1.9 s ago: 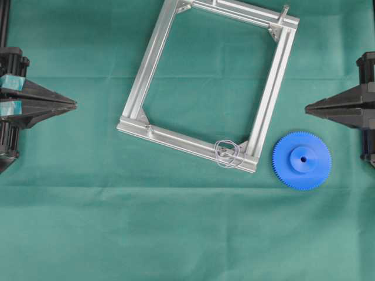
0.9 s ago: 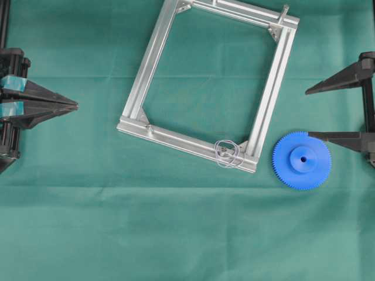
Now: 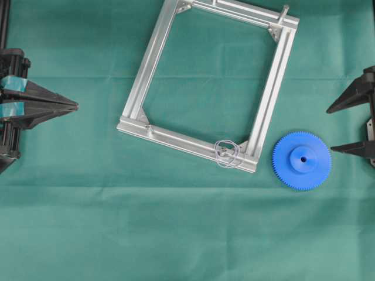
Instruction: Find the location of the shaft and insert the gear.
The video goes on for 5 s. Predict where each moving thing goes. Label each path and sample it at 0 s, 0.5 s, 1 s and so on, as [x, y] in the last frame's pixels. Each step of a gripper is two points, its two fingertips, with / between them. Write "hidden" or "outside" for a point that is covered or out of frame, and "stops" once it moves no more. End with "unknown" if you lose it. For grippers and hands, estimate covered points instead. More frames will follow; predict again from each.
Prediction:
robot's right gripper: [328, 151]/[326, 108] [324, 162]/[322, 121] [314, 169]/[312, 131] [308, 179]/[306, 142] [302, 180]/[301, 144] [302, 180]/[301, 144] [300, 180]/[299, 145] [302, 177]/[301, 149] [303, 176]/[302, 149] [303, 176]/[301, 148] [306, 171]/[304, 140]

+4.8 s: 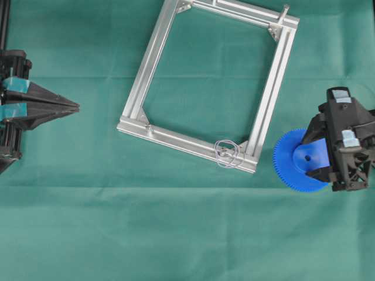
blue plastic gear: [305, 160] [292, 158] [270, 158] [245, 156] [239, 150] [237, 151] [230, 156] [218, 157] [216, 141] [224, 133] [227, 142]
robot's right gripper: [304, 175]/[302, 145] [301, 169]/[300, 138] [267, 173]/[268, 142] [238, 174]/[240, 142] [233, 165]/[236, 134] [231, 164]/[235, 133] [226, 174]/[229, 143] [212, 172]/[214, 141] [209, 152]/[213, 121] [223, 146]/[227, 116] [224, 158]/[228, 128]

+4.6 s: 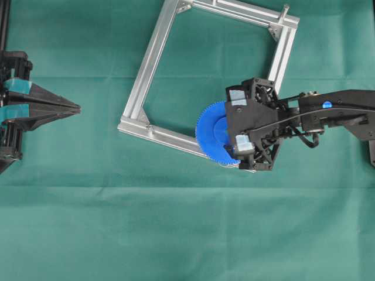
blue plastic gear: [227, 132] [227, 145] [225, 152] [222, 156] [220, 148] [224, 145] [225, 146] [226, 148] [226, 149] stops
robot's right gripper: [225, 146]/[230, 116] [225, 161]/[229, 131] [227, 175]/[229, 144] [218, 172]/[219, 140] [223, 160]/[226, 129] [221, 160]/[225, 130] [222, 168]/[225, 137] [227, 163]/[230, 133] [225, 163]/[228, 133] [223, 163]/[227, 133] [221, 165]/[224, 136]

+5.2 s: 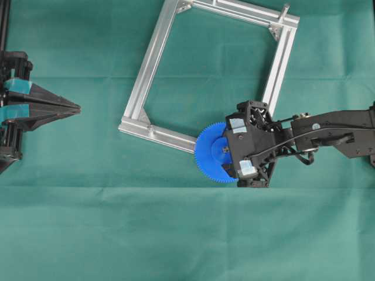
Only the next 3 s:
robot's right gripper: [220, 166]/[223, 137] [220, 167]/[224, 138] [220, 168]/[224, 138] [220, 168]/[224, 132] [225, 162]/[229, 123] [240, 160]/[243, 122] [267, 156]/[268, 116]

